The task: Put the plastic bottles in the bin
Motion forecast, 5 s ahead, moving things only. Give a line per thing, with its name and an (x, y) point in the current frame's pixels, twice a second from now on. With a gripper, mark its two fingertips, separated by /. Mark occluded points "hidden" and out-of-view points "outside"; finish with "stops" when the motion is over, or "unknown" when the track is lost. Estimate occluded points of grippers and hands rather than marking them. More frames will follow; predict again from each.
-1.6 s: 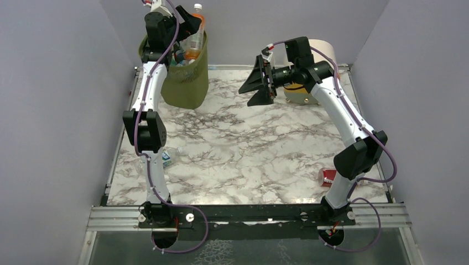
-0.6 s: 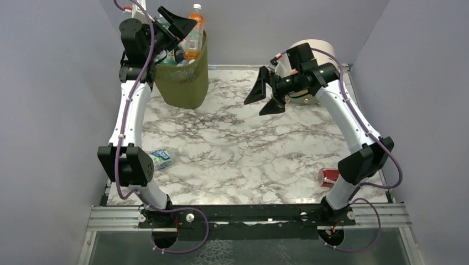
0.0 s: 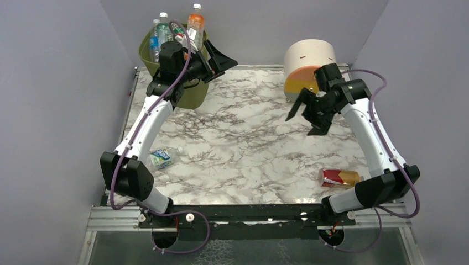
bottle with red and gold label: (341, 178) (341, 178) (341, 178) (341, 178) (341, 178) (341, 178) (341, 178) (341, 178) (340, 172) (311, 159) (275, 144)
robot's left gripper: (224, 70)/(236, 62) (242, 85)/(255, 80) (244, 90)/(255, 85) (242, 95)/(254, 91) (243, 96)/(254, 92) (242, 96)/(253, 92) (241, 97)/(252, 92) (239, 98)/(249, 93) (238, 97)/(248, 92) (237, 97)/(247, 91) (235, 93)/(246, 88)
robot's right gripper: (288, 120)/(307, 133) (306, 141)/(323, 159) (315, 159)/(330, 176) (318, 157)/(327, 176) (320, 160)/(326, 179) (321, 166)/(324, 186) (322, 169)/(323, 188) (325, 171)/(326, 188) (325, 171)/(327, 183) (315, 149)/(322, 160) (267, 150)/(281, 154)

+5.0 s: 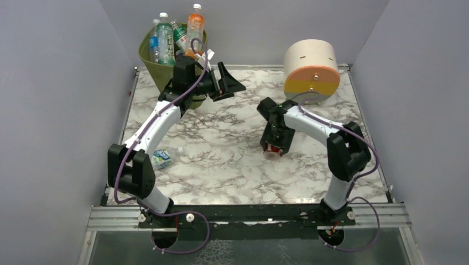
bottle with red and gold label: (275, 144) (260, 149) (246, 153) (233, 157) (233, 157) (233, 157) (233, 157) (233, 157) (233, 157) (233, 157) (235, 154)
robot's left gripper: (235, 93)/(246, 88) (228, 91)/(240, 85) (226, 83)/(239, 76) (222, 100)/(236, 90) (220, 123)/(235, 110) (227, 138)/(243, 124) (221, 152)/(239, 141) (217, 158)/(236, 148) (218, 159)/(237, 151) (221, 157)/(238, 150) (225, 152)/(237, 147)
robot's right gripper: (266, 150)/(280, 155) (236, 157)/(251, 156) (228, 149)/(248, 146) (230, 142)/(250, 138) (242, 137)/(263, 135) (248, 132)/(269, 132) (249, 130)/(270, 129) (251, 128)/(271, 128) stops

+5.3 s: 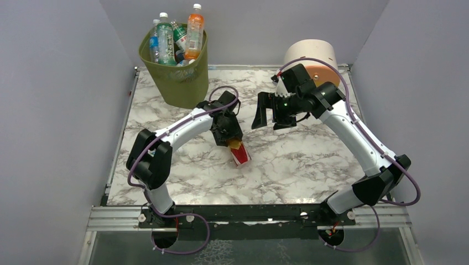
bottle with red and gold label: (237, 149) (242, 125) (228, 86) (195, 51) (185, 34) (180, 36) (178, 43) (177, 44) (178, 42) (178, 41) (176, 38)
robot's left gripper: (228, 145)/(240, 141) (232, 119)/(244, 115) (217, 82)/(230, 76) (181, 48)/(192, 38) (166, 26)/(178, 17) (163, 33)/(176, 25) (162, 41)/(175, 34) (161, 44)/(178, 36) (163, 37)/(181, 28) (166, 41)/(183, 30) (167, 45)/(181, 31)
robot's right gripper: (253, 127)/(272, 128) (252, 112)/(271, 113) (253, 114)/(273, 115) (255, 117)/(275, 118) (256, 118)/(276, 119) (257, 119)/(277, 121) (258, 119)/(277, 121) (259, 119)/(278, 121) (258, 119)/(278, 121) (259, 120)/(278, 123) (257, 122)/(276, 125)

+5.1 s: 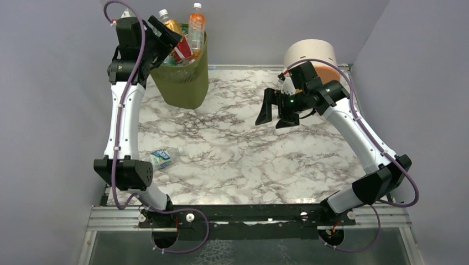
clear bottle with blue and white label: (165, 157) (165, 157) (165, 157) (165, 157) (165, 157) (165, 158) (166, 159) (166, 160) (168, 158) (174, 148) (179, 137)
robot's left gripper: (168, 52)/(181, 37) (172, 101)/(184, 82) (176, 133)/(186, 112) (171, 145)/(178, 123) (163, 159)/(169, 138) (157, 168)/(160, 148) (156, 172)/(158, 152) (155, 170)/(158, 151) (155, 166)/(159, 151) (162, 150)/(170, 139) (167, 138)/(176, 129)
robot's right gripper: (257, 123)/(275, 126) (254, 127)/(270, 131) (253, 132)/(269, 137) stops

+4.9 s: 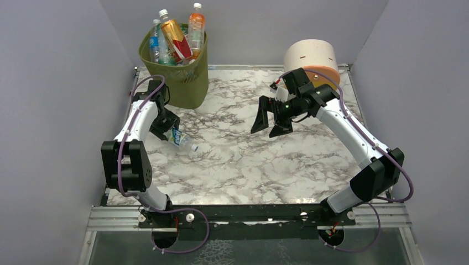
clear bottle with blue and white label: (179, 140) (181, 119) (182, 103) (179, 81) (176, 57) (173, 34) (156, 30) (142, 30) (133, 34) (138, 33) (142, 35)
robot's left gripper: (167, 139)/(176, 130) (168, 119)/(177, 109) (168, 104)/(177, 93) (168, 88)/(177, 77) (169, 69)/(176, 56) (159, 40)/(166, 26) (140, 29)/(147, 17) (123, 30)/(133, 20) (115, 37)/(126, 28) (121, 32)/(134, 25) (126, 35)/(140, 30)

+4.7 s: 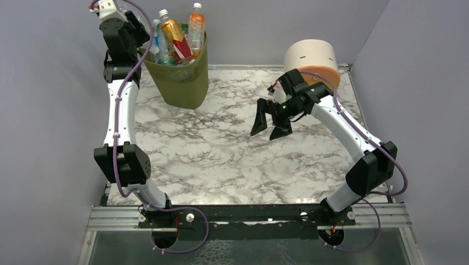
clear bottle with blue and white label: (141, 33) (143, 35) (146, 38) (148, 40) stops
robot's left gripper: (125, 31)/(139, 25) (125, 35)/(140, 30) (130, 38)/(144, 34) (135, 37)/(149, 34) (137, 37)/(154, 35) (136, 42)/(158, 40) (134, 38)/(156, 35) (132, 41)/(156, 36) (141, 52)/(163, 45) (170, 77)/(192, 73) (179, 114)/(199, 110)
robot's right gripper: (252, 134)/(269, 138) (252, 134)/(269, 138) (252, 134)/(269, 138) (252, 134)/(269, 138) (252, 134)/(269, 138) (252, 134)/(269, 138) (252, 134)/(269, 138) (252, 136)/(269, 140) (257, 135)/(274, 139) (261, 114)/(279, 116) (265, 113)/(284, 115)

